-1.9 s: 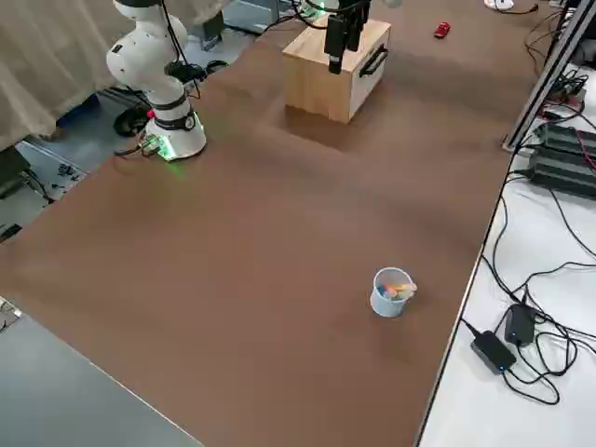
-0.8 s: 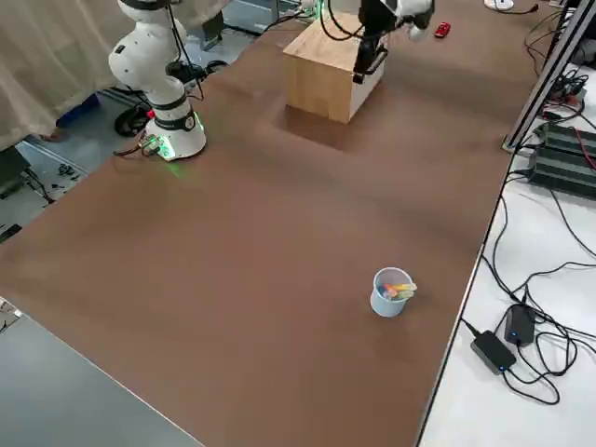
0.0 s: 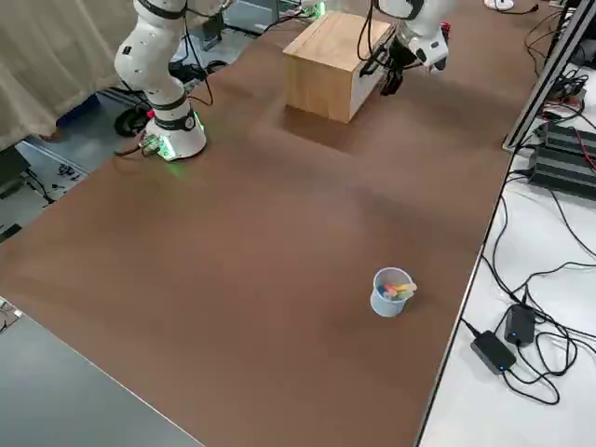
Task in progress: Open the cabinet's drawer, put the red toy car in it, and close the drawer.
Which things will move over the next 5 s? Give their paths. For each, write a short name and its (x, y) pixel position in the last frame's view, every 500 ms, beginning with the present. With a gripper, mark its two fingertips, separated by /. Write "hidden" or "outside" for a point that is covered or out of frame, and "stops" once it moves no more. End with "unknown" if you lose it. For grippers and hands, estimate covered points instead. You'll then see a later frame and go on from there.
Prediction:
robot's left gripper: outside outside (405, 12)/(405, 12) (398, 23)/(398, 23) (391, 29)/(391, 28) (386, 30)/(387, 30) stops
robot's right gripper: (385, 92)/(388, 67) (396, 86)/(398, 56) (394, 89)/(393, 60) (385, 84)/(384, 57) (381, 81)/(381, 54) (378, 88)/(379, 63) (371, 93)/(372, 68) (370, 85)/(372, 60) (369, 82)/(371, 57) stops

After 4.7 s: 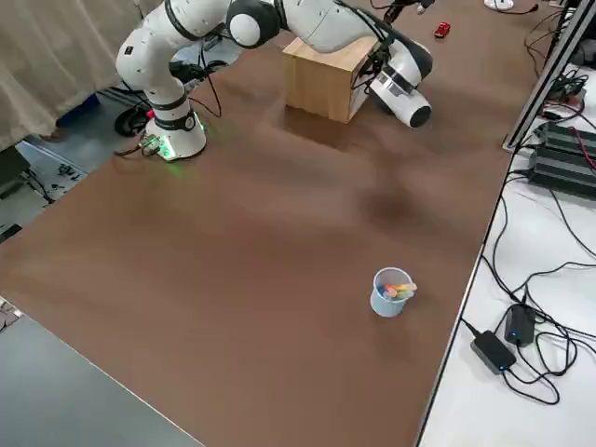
robot's right gripper: (368, 80)/(371, 56) (368, 80)/(370, 56) (368, 76)/(369, 58) (367, 73)/(368, 59) (367, 73)/(368, 63) (368, 71)/(369, 64) (370, 72)/(371, 67) (371, 72)/(371, 67) (375, 74)/(375, 69) (379, 76)/(379, 70) (383, 76)/(383, 70)

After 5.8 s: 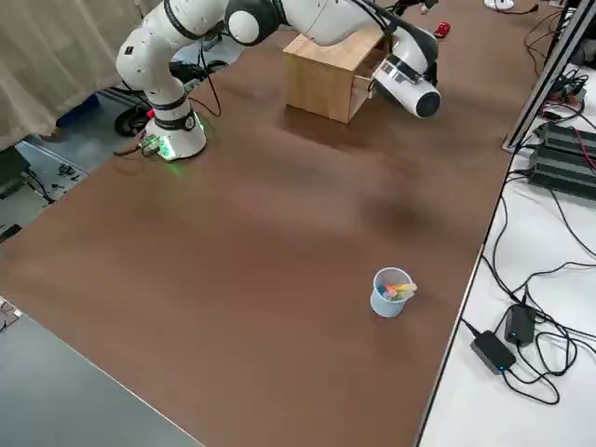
wooden drawer with black handle: (368, 66) (372, 68) (376, 69) (379, 70) (382, 71) stops
robot's left gripper: (388, 28)/(388, 28) (388, 28)/(388, 28) (388, 28)/(388, 28) (388, 28)/(388, 28) (388, 28)/(388, 28) (388, 28)/(388, 28) (388, 28)/(388, 28) (388, 28)/(388, 28) (389, 27)/(389, 27) (417, 8)/(417, 8) outside
robot's right gripper: (390, 76)/(390, 70) (393, 75)/(393, 70) (400, 78)/(400, 73) (402, 79)/(401, 73) (406, 81)/(405, 75) (408, 83)/(408, 77) (411, 86)/(411, 68) (413, 91)/(413, 65) (414, 94)/(419, 67) (402, 103)/(409, 72) (380, 126)/(388, 96)

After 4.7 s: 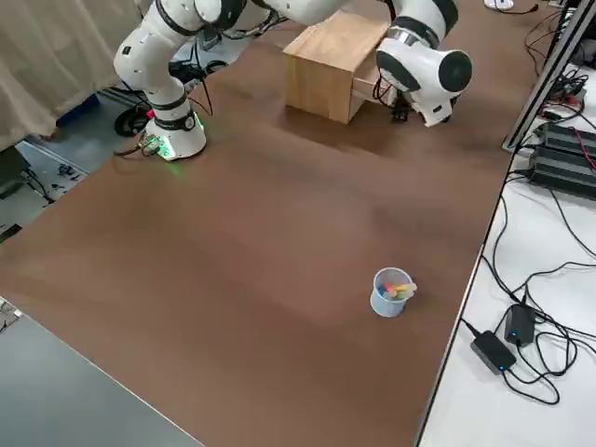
red toy car: hidden hidden hidden hidden (442, 30) (442, 30) (444, 28) (442, 25) (434, 22) (427, 19) (416, 26)
robot's left gripper: outside outside outside (460, 2)/outside (456, 21)/(440, 15) (454, 27)/(437, 21) (449, 32)/(438, 28) (455, 24)/(446, 21) (457, 11)/(447, 8) (442, 18)/(430, 15) (412, 29)/(400, 25)
robot's right gripper: (393, 112)/(401, 81) (373, 129)/(381, 101) (363, 128)/(373, 99) (362, 129)/(374, 101) (360, 116)/(374, 90) (335, 95)/(353, 70) (331, 92)/(353, 68) (321, 85)/(345, 62) stops

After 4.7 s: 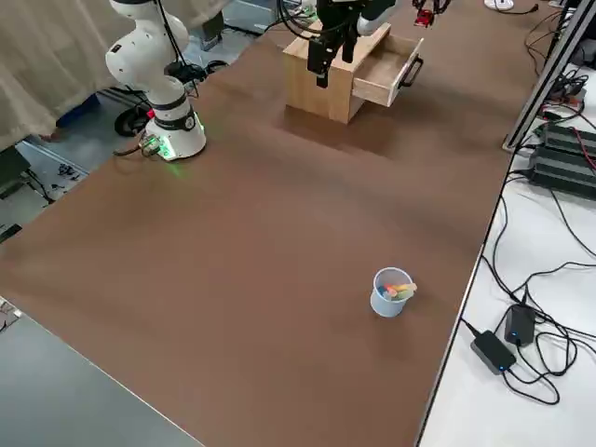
red toy car: (424, 18) (411, 31) (398, 44) (392, 55) (390, 62) stops
robot's left gripper: (430, 22)/(419, 19) (406, 36)/(395, 31) (401, 49)/(390, 44) (398, 60)/(388, 54) (401, 60)/(385, 52) (417, 38)/(395, 29) (442, 2)/outside outside outside outside outside
robot's right gripper: (324, 84)/(347, 62) (327, 82)/(349, 60) (328, 82)/(350, 60) (328, 82)/(350, 60) (328, 82)/(350, 60) (329, 82)/(351, 60) (349, 72)/(363, 52) (370, 79)/(380, 58) (402, 90)/(413, 70) (414, 87)/(417, 81) (411, 86)/(412, 86)

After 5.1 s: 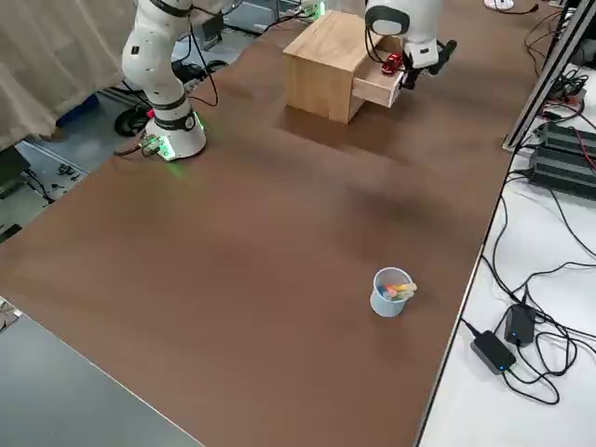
wooden drawer with black handle: (386, 72) (385, 71) (383, 71) (381, 70) (378, 70) (375, 69) (371, 67) (366, 66) (361, 64) (358, 63) (354, 62)
red toy car: (392, 63) (390, 64) (388, 64) (386, 64) (384, 63) (382, 61) (378, 60) (374, 59) (371, 58) hidden hidden
robot's right gripper: (410, 87)/(411, 86) (406, 86)/(406, 86) (398, 85)/(399, 85) (395, 83)/(396, 82) (393, 80)/(394, 80) (391, 79)/(392, 79) (390, 77)/(390, 77) (386, 74)/(387, 74) (378, 72)/(378, 71) (374, 71)/(374, 70) (366, 69)/(366, 68)

